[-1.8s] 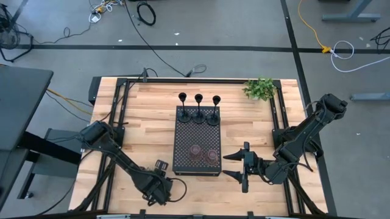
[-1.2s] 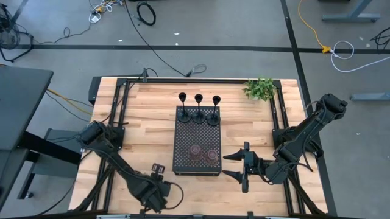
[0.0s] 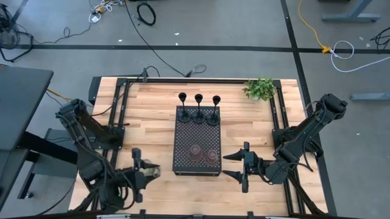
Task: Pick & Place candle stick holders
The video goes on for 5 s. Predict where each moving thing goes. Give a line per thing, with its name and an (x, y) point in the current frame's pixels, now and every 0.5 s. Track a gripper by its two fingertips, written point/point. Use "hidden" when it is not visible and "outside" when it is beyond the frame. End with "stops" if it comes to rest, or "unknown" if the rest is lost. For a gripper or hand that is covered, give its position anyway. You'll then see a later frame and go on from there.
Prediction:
green glass candle holder: (151, 169) (147, 166) (144, 164) (141, 162) (142, 164) (142, 166) (155, 169) (165, 168) (171, 160) (177, 155) (182, 153)
robot's left gripper: (160, 168)/(160, 174) (144, 164)/(145, 171) (144, 157)/(146, 163) (146, 157)/(148, 163) (147, 157)/(148, 163) (147, 158)/(148, 165) (160, 172)/(162, 179) (172, 168)/(172, 175) (179, 158)/(177, 165) (184, 153)/(183, 159) (190, 150)/(189, 156)

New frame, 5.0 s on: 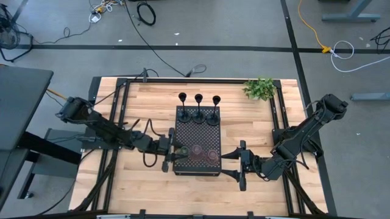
robot's left gripper: (190, 150)/(189, 156) (189, 151)/(188, 158) (189, 149)/(188, 157) (189, 149)/(188, 157) (190, 148)/(188, 157) (190, 144)/(188, 155) (193, 143)/(192, 154) (193, 143)/(192, 154) (193, 140)/(193, 152) stops

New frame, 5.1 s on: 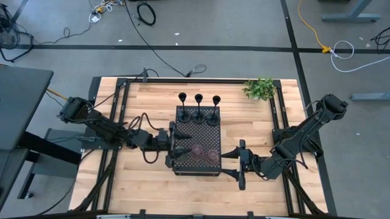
robot's left gripper: (193, 138)/(192, 149) (192, 137)/(192, 148) (192, 137)/(192, 148) (181, 132)/(180, 144) (154, 125)/(151, 137) (150, 120)/(149, 131) (150, 121)/(149, 132) (150, 119)/(149, 131) (138, 109)/(138, 120) (145, 115)/(146, 125) (150, 120)/(151, 130)
robot's right gripper: (219, 169)/(220, 157) (219, 169)/(220, 157) (219, 169)/(220, 157) (219, 169)/(220, 157) (219, 169)/(220, 157) (218, 169)/(220, 156) (218, 167)/(219, 154) (218, 156)/(222, 144) (238, 129)/(243, 119) (247, 118)/(250, 108) (242, 127)/(244, 117)

